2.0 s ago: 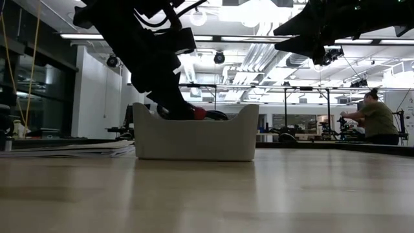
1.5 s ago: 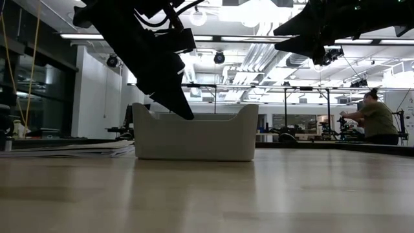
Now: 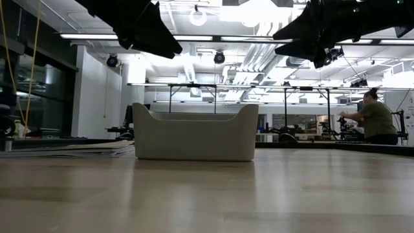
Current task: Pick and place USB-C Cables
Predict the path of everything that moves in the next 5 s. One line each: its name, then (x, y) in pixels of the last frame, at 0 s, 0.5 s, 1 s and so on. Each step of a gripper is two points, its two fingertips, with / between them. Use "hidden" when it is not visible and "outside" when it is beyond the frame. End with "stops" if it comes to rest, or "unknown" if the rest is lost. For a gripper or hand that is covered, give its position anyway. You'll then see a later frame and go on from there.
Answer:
robot's left gripper: (175, 56)/(182, 54) (172, 60)/(178, 59) (176, 81)/(180, 78) (161, 54)/(161, 41) (153, 36)/(152, 21) stops
robot's right gripper: (273, 38)/(275, 51) (272, 35)/(274, 49) (271, 27)/(273, 42) (271, 26)/(272, 41) (250, 86)/(260, 91) (240, 139)/(251, 138) (238, 140)/(250, 139) (238, 140)/(250, 140) (240, 147)/(252, 147) (237, 152)/(249, 152) (241, 154)/(248, 153)

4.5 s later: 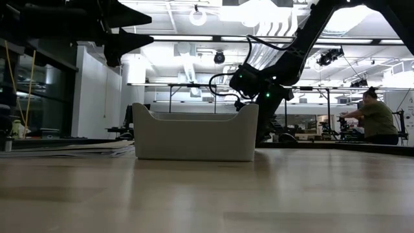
red coiled cable: hidden hidden hidden hidden hidden hidden (266, 138) (255, 86) (247, 56) (245, 48) (245, 47)
robot's right gripper: (237, 152)/(249, 152) (241, 154)/(248, 153) (245, 154)/(246, 154) (246, 154)/(246, 154) (246, 154)/(246, 154) (245, 154)/(246, 154) (271, 140)/(271, 140) (262, 92)/(262, 92) (254, 58)/(254, 59) (253, 55)/(254, 55) (253, 54)/(253, 54)

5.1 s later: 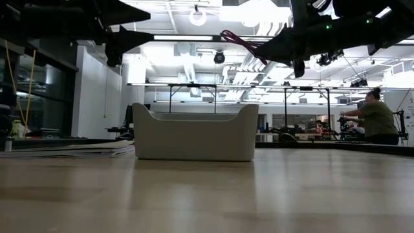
red coiled cable: (245, 47) (214, 32) (184, 17) (179, 9) (180, 9) (181, 13) (182, 25) (180, 26) (177, 26) (179, 27) (192, 70)
robot's left gripper: (153, 35)/(151, 18) (161, 27)/(157, 11) (171, 22)/(166, 5) (184, 12)/outside (191, 12)/(190, 5) (191, 10)/(191, 10) (191, 26)/(191, 26) (186, 24)/(186, 24) (186, 30)/(186, 30) (188, 31)/(188, 31) (201, 84)/(201, 84)
robot's right gripper: (253, 53)/(253, 54) (219, 44)/(220, 44) (187, 26)/(187, 26) (186, 17)/(186, 18) (186, 20)/(186, 20) (186, 22)/(187, 26) (211, 22)/(216, 34) (270, 25)/(272, 37) (280, 13)/(280, 27) stops

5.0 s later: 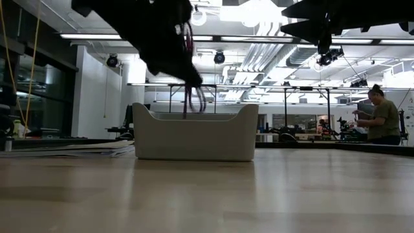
red coiled cable: (192, 70) (192, 101) (192, 115) (192, 116) hidden hidden hidden hidden hidden hidden hidden
robot's left gripper: (201, 84)/(201, 84) (194, 120)/(194, 120) (192, 135)/(192, 135) (192, 136)/(192, 136) (192, 134)/(193, 137) (196, 130)/(200, 137) (201, 104)/(206, 108) (206, 59)/(209, 53) (146, 10)/outside (140, 23)/(140, 9) (143, 87)/(153, 86)
robot's right gripper: (280, 14)/(280, 29) (280, 16)/(280, 30) (280, 16)/(280, 30) (280, 16)/(280, 30) (280, 16)/(280, 30) (280, 16)/(280, 30) (280, 16)/(280, 30) (280, 21)/(280, 35) (280, 22)/(280, 36) stops

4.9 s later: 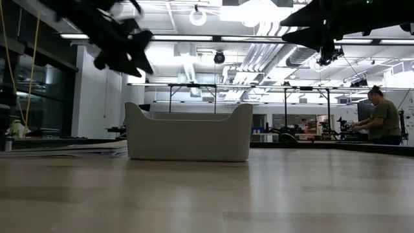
grey braided coiled cable: hidden hidden hidden hidden hidden hidden hidden (188, 13) (184, 12) (180, 12) (197, 8)
robot's left gripper: (141, 76)/(151, 73) (150, 128)/(159, 128) (151, 132)/(159, 135) (147, 140)/(154, 143) (146, 142)/(152, 145) (147, 143)/(150, 145) (175, 93)/(175, 93) outside outside outside outside
robot's right gripper: (280, 24)/(281, 38) (280, 27)/(281, 40) (280, 29)/(282, 42) (280, 32)/(283, 43) (280, 34)/(283, 44) (279, 35)/(283, 45) (279, 35)/(283, 45) (278, 25)/(280, 38) (280, 10)/(278, 25) (245, 12)/(243, 27) (199, 11)/(201, 27)

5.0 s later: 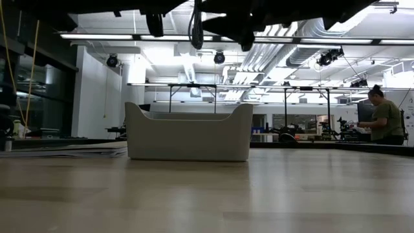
grey braided coiled cable: (197, 8) (198, 3) (202, 5) (206, 9) (225, 9) (244, 10) (249, 16) (209, 48) (208, 76) (208, 93) (208, 107)
robot's left gripper: outside outside outside outside (160, 8)/outside (141, 3)/outside stops
robot's right gripper: (199, 11)/(201, 27) outside/(197, 17) outside/(194, 16) (197, 19)/(197, 20) (239, 26)/(239, 26) (253, 14)/(253, 15) (246, 24)/(247, 24) (203, 62)/(204, 63) (208, 91)/(209, 91) (218, 103)/(219, 104) (215, 123)/(216, 123)

